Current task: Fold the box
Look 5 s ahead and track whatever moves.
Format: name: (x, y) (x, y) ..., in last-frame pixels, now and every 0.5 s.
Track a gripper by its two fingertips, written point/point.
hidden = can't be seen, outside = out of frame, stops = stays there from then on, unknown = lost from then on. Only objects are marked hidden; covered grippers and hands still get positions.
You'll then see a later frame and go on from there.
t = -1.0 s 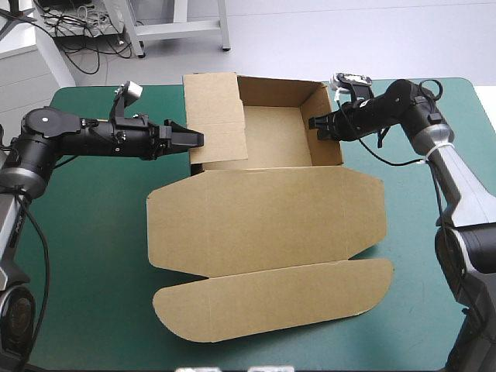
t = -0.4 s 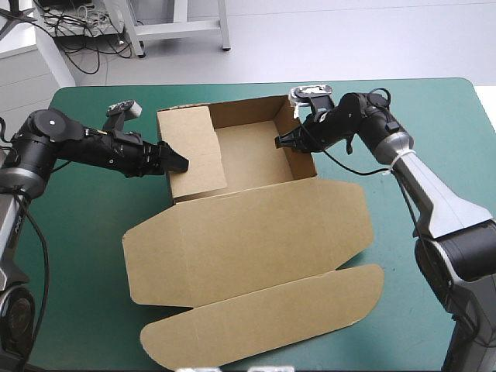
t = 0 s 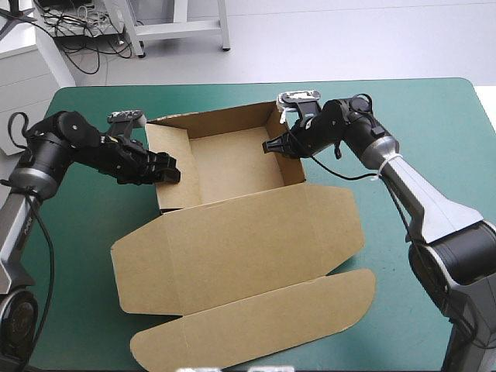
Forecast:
brown cardboard box: (242, 237) (234, 236) (256, 244) (251, 257) (251, 255) (250, 254) (250, 254) (252, 254) (256, 254) (309, 226) (390, 205)
left gripper: (180, 174)/(178, 180) (166, 169)/(165, 175) (188, 177)/(185, 182) (191, 183)/(189, 188) (173, 152)/(170, 156) (154, 123)/(151, 128) (128, 162)/(125, 167) (111, 210)/(109, 219) (103, 270)/(104, 285) (96, 300)/(98, 313) (91, 306)/(93, 317)
right gripper: (284, 153)/(291, 153) (288, 161)/(295, 160) (308, 167)/(314, 166) (307, 180)/(314, 180) (303, 154)/(319, 153) (298, 130)/(324, 128) (296, 154)/(322, 152) (298, 168)/(319, 166) (303, 169)/(314, 168) (363, 147)/(370, 147) outside

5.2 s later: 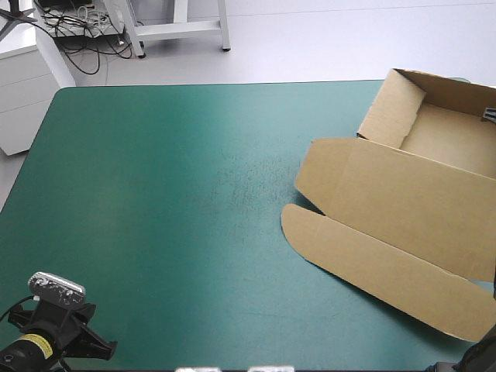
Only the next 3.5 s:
brown cardboard box: (419, 203) (431, 203) (432, 207) (432, 211) stops
right gripper: outside outside outside outside (454, 227)/(492, 229) (444, 250)/(485, 249) (427, 286)/(474, 282) (415, 315)/(465, 308)

